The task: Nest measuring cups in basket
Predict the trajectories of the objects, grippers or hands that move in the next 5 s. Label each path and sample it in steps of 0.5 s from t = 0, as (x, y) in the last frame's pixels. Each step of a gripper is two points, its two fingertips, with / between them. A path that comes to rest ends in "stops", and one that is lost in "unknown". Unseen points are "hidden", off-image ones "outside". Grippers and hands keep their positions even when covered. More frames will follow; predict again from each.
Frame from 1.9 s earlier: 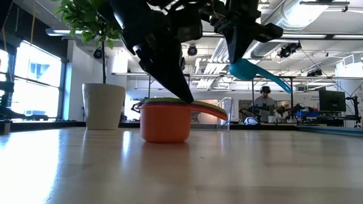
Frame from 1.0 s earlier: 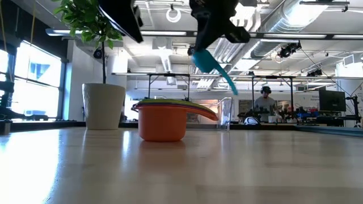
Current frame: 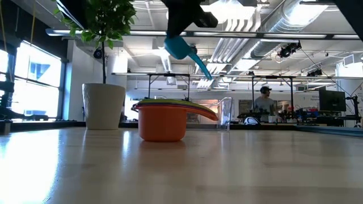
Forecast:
orange measuring cup: (167, 121) (167, 121) (167, 121) (167, 121) (156, 121) stops
magenta measuring cup: (169, 114) (169, 114) (169, 114) (169, 114) (158, 114) stops
green measuring cup: (170, 109) (170, 109) (170, 109) (170, 109) (159, 109) stops
teal measuring cup: (183, 52) (179, 69) (178, 77) (176, 85) (172, 92) (170, 92) (158, 105) stops
robot's left gripper: (88, 29)/(88, 29) (62, 35)/(62, 34) (56, 35)/(56, 35) (57, 35)/(56, 35) (57, 35)/(57, 35) (57, 35)/(57, 35) (58, 35)/(57, 35) (59, 36)/(59, 36) (63, 35)/(63, 35) (72, 32)/(71, 32) (71, 32)/(71, 32)
robot's right gripper: (172, 39)/(172, 39) (165, 53)/(165, 53) (166, 66)/(166, 66) (164, 73)/(164, 73) (161, 81)/(161, 81) (151, 78)/(155, 80) (149, 76)/(153, 79) (194, 67)/(197, 69) (268, 82)/(271, 82) outside outside

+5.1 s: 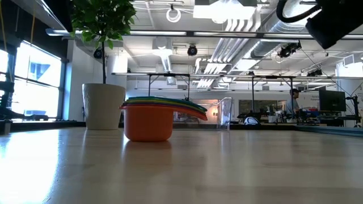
dark purple measuring cup: hidden hidden hidden hidden (275, 67) (211, 43) (188, 54) (177, 80) (177, 87) (188, 80) (206, 63)
robot's left gripper: (71, 32)/(71, 32) (71, 32)/(71, 32) (72, 32)/(72, 32) (71, 32)/(71, 32) (71, 32)/(71, 31) (71, 32)/(71, 32) (71, 32)/(71, 32) (71, 32)/(71, 32) (71, 32)/(71, 32) (72, 34)/(72, 33) (91, 64)/(91, 64)
robot's right gripper: outside outside outside outside (248, 59)/(248, 59) (197, 27)/(197, 27) (165, 43)/(165, 43) (157, 70)/(157, 70) (156, 79)/(156, 79) (169, 73)/(169, 73) (192, 59)/(192, 59)

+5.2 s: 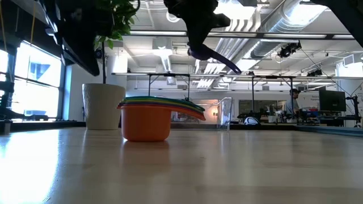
orange measuring cup: (152, 121) (152, 121) (152, 121) (169, 122) (180, 122) (192, 122) (203, 122) stops
magenta measuring cup: (154, 114) (154, 114) (154, 114) (171, 114) (182, 115) (193, 115) (204, 115) stops
green measuring cup: (155, 109) (155, 109) (155, 109) (172, 109) (183, 110) (194, 110) (205, 110) stops
teal measuring cup: (156, 104) (156, 104) (156, 104) (172, 105) (183, 105) (194, 105) (205, 105) stops
dark purple measuring cup: (211, 56) (210, 56) (209, 56) (209, 56) (209, 52) (208, 48) (207, 44) (202, 49) (202, 61) (204, 56) (210, 55)
robot's left gripper: (97, 74)/(97, 74) (109, 109)/(109, 108) (120, 126)/(120, 125) (139, 136)/(139, 136) (170, 130)/(170, 129) (140, 121)/(140, 121) (120, 72)/(120, 72) (120, 56)/(120, 56) (112, 61)/(112, 61) (91, 64)/(91, 64) (66, 67)/(66, 67)
robot's right gripper: (195, 52)/(195, 52) (195, 52)/(195, 52) (195, 52)/(195, 52) (195, 52)/(195, 52) (196, 53)/(196, 53) (196, 51)/(196, 51) (193, 36)/(194, 36) (189, 43)/(189, 43) (194, 54)/(194, 54) (200, 55)/(200, 55) (202, 45)/(202, 45)

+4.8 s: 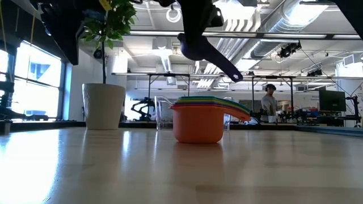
dark purple measuring cup: (205, 54) (216, 58) (213, 81) (211, 88) (209, 95) (206, 102) stops
robot's left gripper: (78, 65)/(78, 65) (48, 60)/(47, 60) (52, 48)/(52, 48) (52, 48)/(52, 48) (54, 48)/(54, 48) (54, 48)/(54, 48) (55, 48)/(55, 48) (55, 48)/(55, 48) (64, 45)/(64, 45) (69, 45)/(69, 45) (69, 45)/(70, 45)
robot's right gripper: (192, 46)/(192, 46) (204, 51)/(204, 51) (200, 75)/(200, 75) (201, 83)/(201, 83) (194, 83)/(194, 83) (193, 83)/(195, 84) (203, 85)/(205, 87) (194, 87)/(203, 91) (219, 84)/(212, 92) (228, 58)/(215, 68) (239, 60)/(224, 67)

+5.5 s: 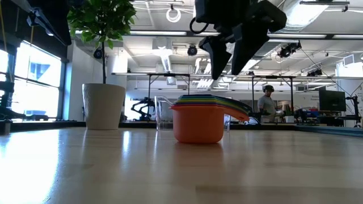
orange measuring cup: (203, 122) (203, 122) (203, 122) (202, 122) (199, 122) (194, 121) (189, 122) (187, 121) (189, 118) (176, 88) (184, 85)
magenta measuring cup: (204, 115) (204, 115) (204, 115) (203, 115) (200, 115) (195, 114) (190, 115) (189, 116) (190, 113) (178, 84) (185, 82)
green measuring cup: (205, 110) (205, 110) (205, 110) (204, 110) (201, 110) (196, 109) (191, 111) (190, 112) (191, 110) (179, 82) (186, 79)
teal measuring cup: (205, 105) (205, 105) (205, 105) (204, 105) (202, 105) (197, 105) (193, 107) (191, 108) (192, 107) (180, 79) (187, 77)
dark purple measuring cup: (206, 102) (206, 102) (206, 102) (205, 102) (203, 102) (198, 101) (194, 104) (193, 105) (194, 104) (181, 77) (188, 76)
robot's right gripper: (234, 74)/(216, 79) (233, 92)/(213, 96) (231, 104)/(213, 107) (234, 119)/(215, 120) (230, 120)/(219, 120) (227, 120)/(219, 120) (217, 120)/(214, 119) (212, 120)/(212, 119) (211, 117)/(212, 116) (194, 91)/(196, 91) (197, 81)/(199, 81)

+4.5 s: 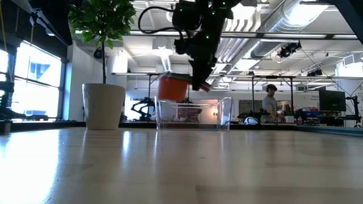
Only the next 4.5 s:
orange measuring cup: (176, 88) (184, 85) (187, 104) (188, 116) (189, 119) stops
magenta measuring cup: (178, 84) (185, 82) (188, 101) (189, 113) (190, 116) stops
green measuring cup: (179, 82) (186, 79) (188, 99) (189, 110) (190, 113) stops
teal measuring cup: (180, 79) (187, 77) (189, 97) (190, 108) (191, 111) stops
dark purple measuring cup: (181, 77) (188, 76) (190, 95) (191, 107) (192, 108) stops
robot's right gripper: (194, 91)/(196, 91) (197, 81)/(199, 81) (198, 106)/(199, 106) (202, 117)/(203, 117) (203, 117)/(204, 117) (204, 118)/(205, 117) (205, 118)/(206, 117) (209, 118)/(209, 117) (207, 105)/(208, 105) (192, 76)/(195, 82)

